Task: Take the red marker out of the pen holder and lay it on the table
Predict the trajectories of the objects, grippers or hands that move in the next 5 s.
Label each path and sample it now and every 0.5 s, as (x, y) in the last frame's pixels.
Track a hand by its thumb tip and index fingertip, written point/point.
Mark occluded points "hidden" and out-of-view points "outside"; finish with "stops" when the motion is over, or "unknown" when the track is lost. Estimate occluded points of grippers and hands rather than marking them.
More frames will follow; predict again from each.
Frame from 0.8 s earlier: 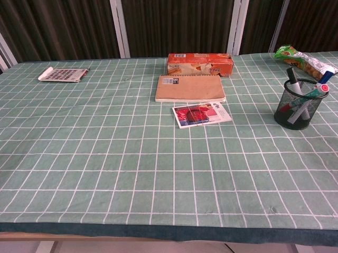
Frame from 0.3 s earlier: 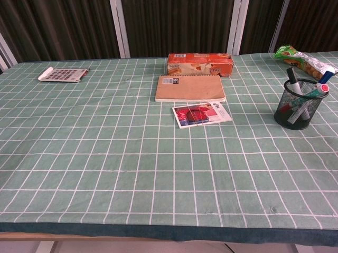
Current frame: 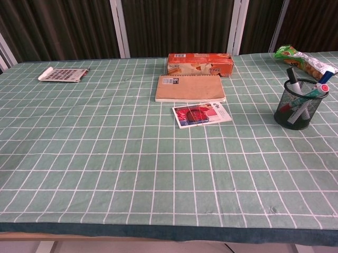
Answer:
red-capped marker with teal barrel: (305, 98) (305, 98) (305, 98) (305, 98) (305, 98) (305, 97) (306, 96) (307, 85) (287, 81) (263, 96) (253, 121)
black and grey robot hand: outside outside outside (328, 94)/(323, 75) (319, 96)/(315, 80) (317, 94)/(315, 82) (319, 90)/(317, 82) (320, 78)/(319, 69) (303, 73)/(301, 63) (280, 86)/(277, 77) (275, 110)/(269, 100)

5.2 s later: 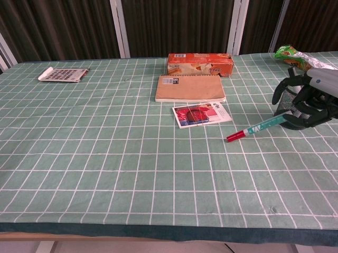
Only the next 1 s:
red-capped marker with teal barrel: (259, 127) (261, 139) (261, 139)
black and grey robot hand: (284, 116)/(274, 103) (316, 101)/(300, 62) outside

